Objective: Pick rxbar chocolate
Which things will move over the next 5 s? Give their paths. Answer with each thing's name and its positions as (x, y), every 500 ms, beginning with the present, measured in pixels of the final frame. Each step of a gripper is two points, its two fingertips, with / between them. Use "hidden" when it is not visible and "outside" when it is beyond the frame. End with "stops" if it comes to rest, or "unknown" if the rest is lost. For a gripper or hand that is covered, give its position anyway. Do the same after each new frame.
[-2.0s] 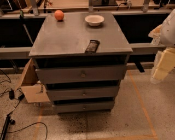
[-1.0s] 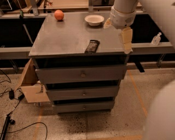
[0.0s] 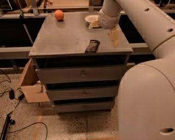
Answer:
robot gripper: (89, 28)/(115, 46) (84, 29)/(113, 45) (79, 32)/(110, 44) (77, 38)/(107, 45) (78, 43)/(106, 48) (79, 43)/(106, 48) (79, 43)/(106, 48) (79, 43)/(106, 48) (79, 43)/(106, 48) (80, 43)/(105, 48) (81, 43)/(104, 48)

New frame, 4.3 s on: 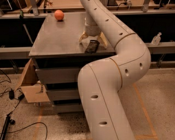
robot gripper: (80, 43)/(106, 48) (80, 43)/(105, 48) (82, 43)/(104, 48) (83, 44)/(104, 48) (84, 44)/(103, 48) (85, 45)/(103, 48) (86, 45)/(103, 48) (86, 45)/(102, 48) (87, 45)/(102, 48) (88, 45)/(101, 47) (89, 44)/(100, 47)

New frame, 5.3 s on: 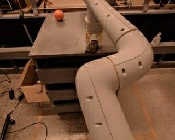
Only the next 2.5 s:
black rxbar chocolate bar: (92, 47) (84, 46) (81, 45) stops
robot gripper: (88, 44)/(100, 47) (84, 37)/(89, 37) (84, 29)/(86, 30) (89, 23)/(91, 24) (88, 21)/(96, 24) (83, 21)/(97, 27)

